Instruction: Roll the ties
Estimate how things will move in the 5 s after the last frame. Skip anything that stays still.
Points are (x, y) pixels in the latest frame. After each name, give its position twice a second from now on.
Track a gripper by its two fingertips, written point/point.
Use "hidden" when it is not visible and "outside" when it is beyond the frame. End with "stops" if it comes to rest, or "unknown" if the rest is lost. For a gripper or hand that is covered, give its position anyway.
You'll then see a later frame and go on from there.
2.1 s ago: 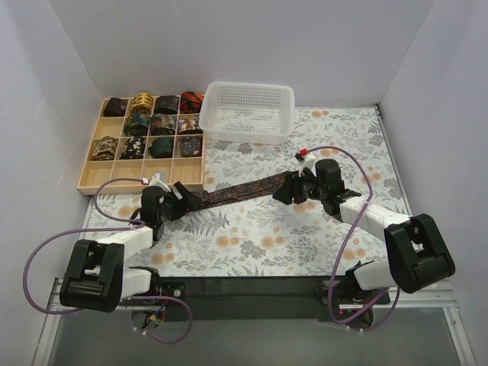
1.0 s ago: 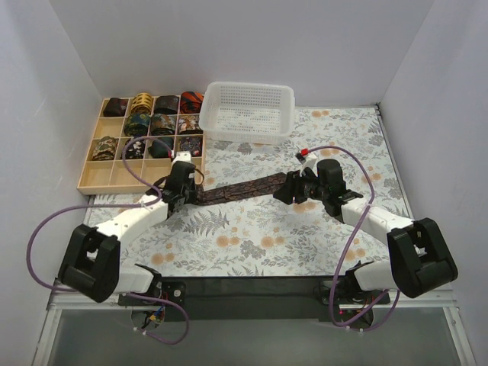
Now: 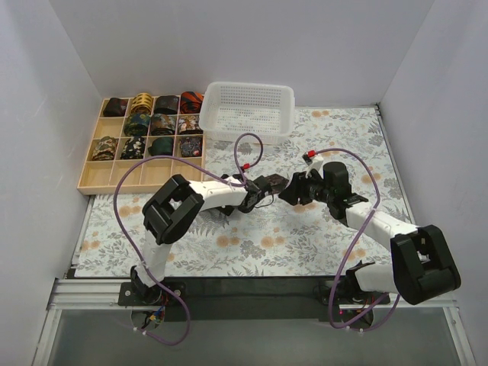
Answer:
dark brown patterned tie: (239, 191) (239, 191) (239, 191) (239, 191) (239, 191) (240, 191) (234, 192) (222, 195) stops
robot's left gripper: (208, 203)/(219, 202) (212, 193)/(230, 188) (191, 206)/(201, 188) (198, 202)/(204, 186) (203, 205)/(207, 191) (208, 202)/(211, 193) (201, 199)/(203, 195) (181, 200)/(185, 197) (190, 208)/(203, 204) (202, 206)/(217, 203) (198, 193)/(224, 185)

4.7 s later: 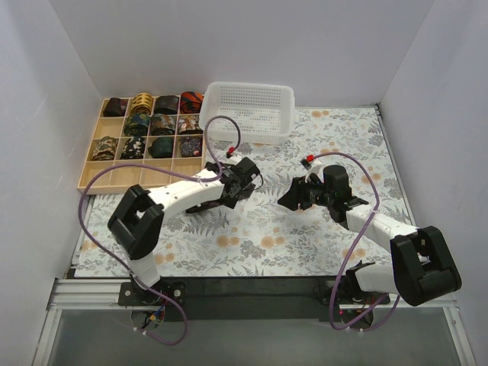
dark brown patterned tie: (218, 196) (218, 196) (218, 196) (220, 195) (221, 194) (213, 195) (200, 200) (202, 199) stops
robot's left gripper: (206, 199)/(226, 194) (179, 197)/(199, 182) (186, 209)/(193, 190) (193, 208)/(197, 193) (205, 201)/(208, 193) (194, 201)/(197, 197) (183, 204)/(190, 202) (198, 206)/(213, 204) (201, 197)/(222, 189) (182, 211)/(205, 206) (181, 206)/(202, 202)
robot's right gripper: (279, 200)/(285, 198) (278, 201)/(285, 198) (277, 202)/(284, 199) (277, 203)/(283, 200) (277, 204)/(283, 201) (277, 204)/(283, 201) (277, 204)/(283, 201) (277, 205)/(284, 202) (276, 207)/(282, 204) (274, 210)/(280, 206) (274, 210)/(280, 207)

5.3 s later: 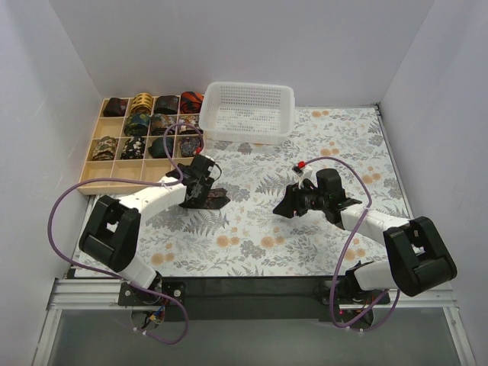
robot's left gripper: (182, 199)/(199, 194) (184, 197)/(205, 186) (179, 204)/(189, 184) (187, 201)/(193, 183) (191, 202)/(195, 185) (195, 197)/(197, 188) (195, 198)/(201, 191) (195, 199)/(209, 193) (210, 199)/(226, 195) (212, 192)/(234, 183) (190, 202)/(205, 183)

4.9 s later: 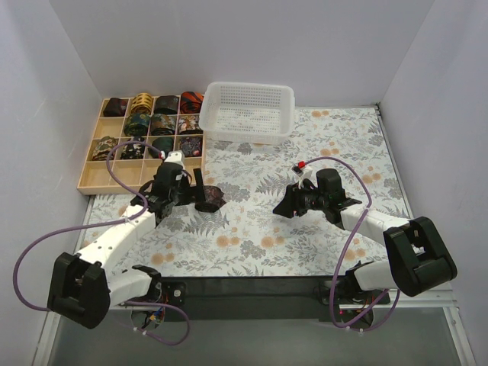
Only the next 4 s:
dark brown patterned tie: (210, 198) (212, 199) (214, 199) (212, 190) (201, 172) (186, 169) stops
robot's left gripper: (189, 200)/(205, 182) (201, 204)/(212, 186) (210, 204)/(220, 189) (220, 199)/(225, 194) (201, 163)/(206, 158) (193, 171)/(197, 167) (186, 178)/(202, 165) (162, 153)/(181, 136) (105, 185)/(121, 175)
robot's right gripper: (273, 210)/(279, 207) (273, 211)/(279, 208) (273, 211)/(279, 208) (273, 211)/(279, 208) (273, 209)/(279, 206) (273, 208)/(279, 205) (275, 207)/(282, 204) (295, 183)/(306, 180) (350, 168)/(378, 168)

